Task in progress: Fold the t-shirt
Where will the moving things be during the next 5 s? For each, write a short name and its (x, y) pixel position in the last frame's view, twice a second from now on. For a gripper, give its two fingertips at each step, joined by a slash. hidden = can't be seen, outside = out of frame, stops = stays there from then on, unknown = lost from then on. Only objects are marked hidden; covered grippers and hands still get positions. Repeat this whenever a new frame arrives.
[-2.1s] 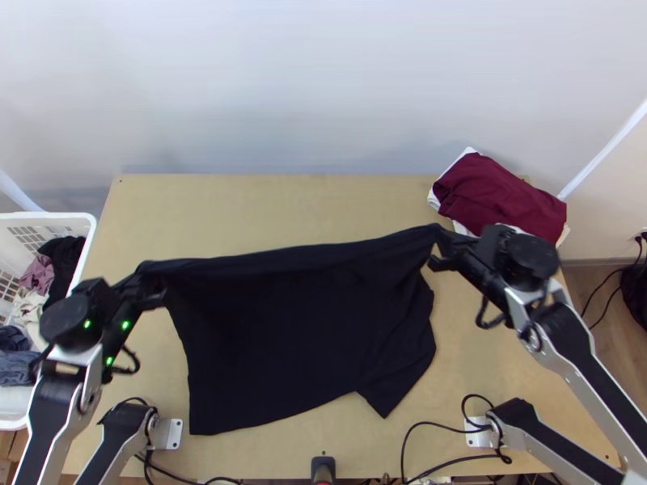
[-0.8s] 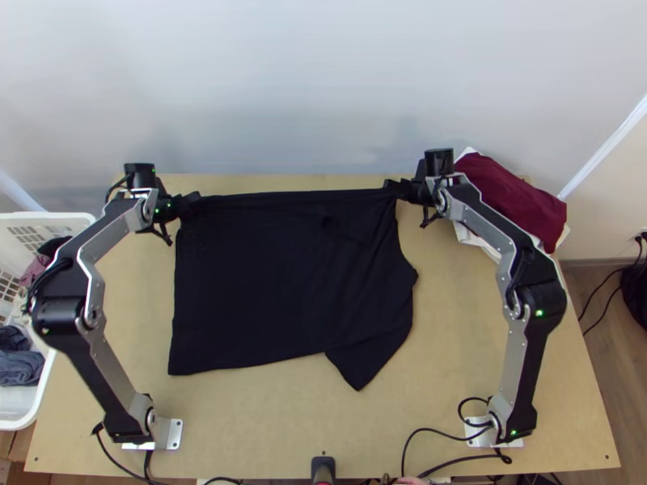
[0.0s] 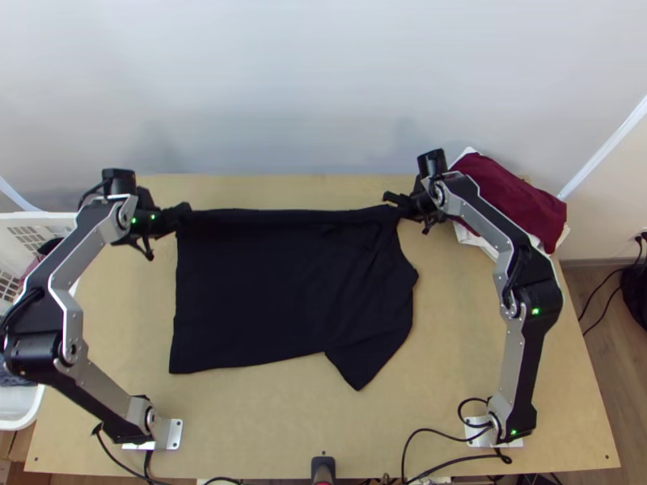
black t-shirt: (291, 288) (293, 294) (293, 295) (293, 295) (293, 295) (293, 295) (293, 295) (294, 294) (297, 291) (299, 289) (300, 276)
robot's left gripper: (185, 221)/(185, 221) (187, 255)/(187, 255) (194, 272)/(194, 272) (168, 293)/(168, 293) (170, 369)/(170, 369) (178, 366)/(178, 366) (179, 366)/(179, 366) (178, 366)/(178, 366) (170, 364)/(170, 364) (159, 327)/(190, 345) (162, 286)/(195, 296)
robot's right gripper: (399, 210)/(399, 210) (402, 227)/(402, 227) (412, 243)/(412, 243) (430, 278)/(430, 278) (418, 300)/(418, 300) (418, 320)/(418, 320) (402, 336)/(402, 336) (400, 339)/(400, 339) (417, 338)/(417, 338) (416, 324)/(416, 324) (403, 278)/(403, 278)

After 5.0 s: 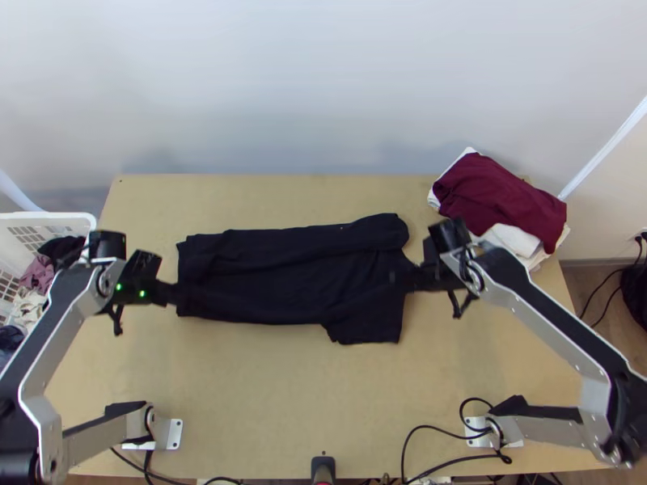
black t-shirt: (300, 276) (298, 262) (295, 257) (293, 254) (293, 254) (293, 254) (275, 254) (253, 255) (232, 253) (264, 247) (279, 249)
robot's left gripper: (162, 286)/(195, 296) (161, 243)/(194, 247) (166, 233)/(187, 233) (181, 227)/(181, 227) (164, 249)/(164, 249) (183, 257)/(183, 257) (214, 252)/(214, 252) (154, 259)/(154, 259) (178, 234)/(178, 234) (268, 227)/(268, 227) (303, 225)/(303, 225)
robot's right gripper: (403, 278)/(403, 278) (391, 228)/(391, 228) (385, 209)/(385, 209) (388, 204)/(388, 204) (385, 162)/(385, 162) (386, 156)/(386, 156) (389, 151)/(389, 151) (397, 152)/(397, 152) (395, 158)/(395, 158) (396, 158)/(396, 158) (387, 170)/(387, 170)

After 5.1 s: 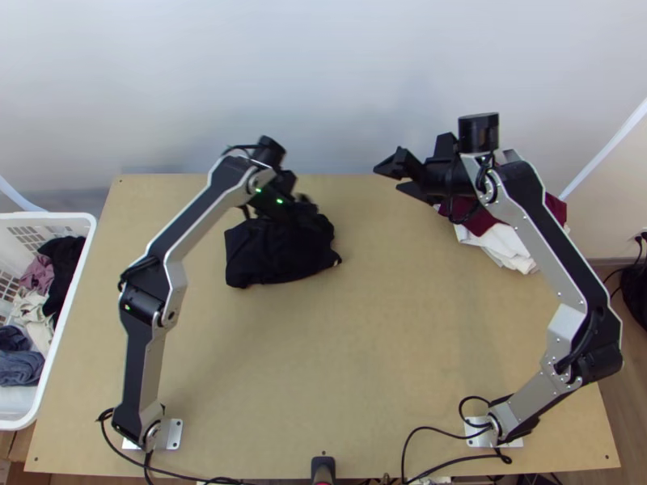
black t-shirt: (281, 250) (284, 250) (284, 250) (284, 250) (284, 250) (284, 250) (284, 250) (282, 250) (290, 236) (316, 201) (402, 159)
robot's left gripper: (314, 228)/(314, 228) (288, 206)/(288, 206) (225, 234)/(225, 234) (230, 255)/(230, 255) (224, 263)/(224, 263) (214, 242)/(214, 242) (197, 238)/(197, 238) (188, 238)/(188, 238) (181, 238)/(181, 238) (177, 237)/(177, 237) (175, 234)/(175, 234)
robot's right gripper: (384, 175)/(384, 175) (356, 215)/(356, 215) (325, 227)/(325, 227) (304, 233)/(304, 233) (320, 229)/(320, 229) (344, 219)/(344, 219) (341, 235)/(341, 235) (331, 242)/(331, 242) (295, 241)/(295, 241) (318, 183)/(318, 183) (422, 99)/(422, 99)

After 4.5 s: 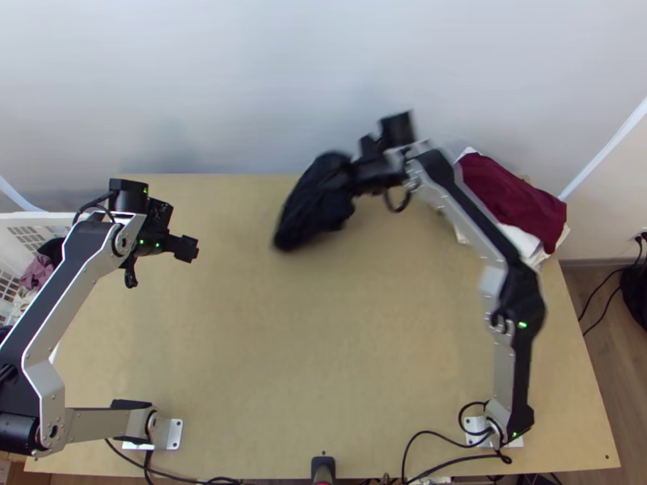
black t-shirt: (316, 201) (402, 159) (488, 116) (491, 141) (494, 166) (493, 188) (495, 192) stops
robot's left gripper: (177, 237)/(177, 237) (175, 234)/(175, 234) (173, 233)/(173, 233) (175, 235)/(175, 235) (172, 236)/(172, 236) (171, 235)/(171, 235) (170, 235)/(170, 235) (166, 236)/(166, 236) (154, 235)/(154, 235) (154, 236)/(154, 236) (149, 234)/(149, 234)
robot's right gripper: (318, 183)/(318, 183) (422, 99)/(422, 99) (508, 87)/(508, 87) (513, 114)/(513, 114) (519, 149)/(519, 149) (526, 191)/(526, 191) (587, 196)/(587, 196) (547, 147)/(547, 147) (530, 178)/(530, 178) (563, 163)/(563, 163) (523, 128)/(523, 128)

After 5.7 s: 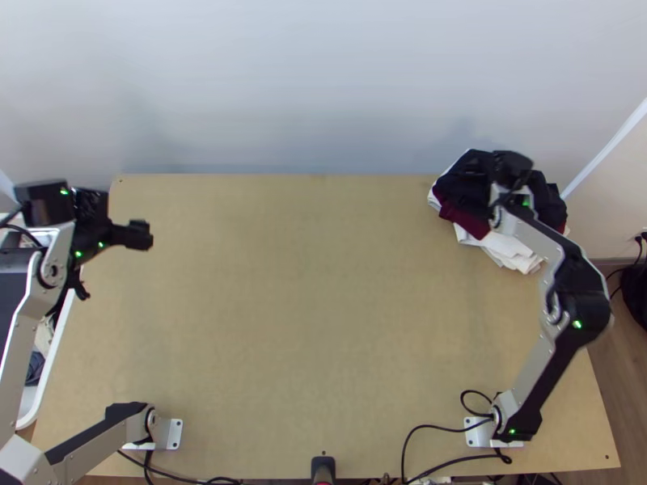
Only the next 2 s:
robot's left gripper: (127, 216)/(127, 216) (44, 158)/(44, 158) (22, 254)/(22, 254) (102, 288)/(102, 288) (119, 291)/(119, 291)
robot's right gripper: (498, 154)/(498, 154) outside (640, 205)/(640, 205) (518, 278)/(518, 278) (502, 289)/(502, 289)

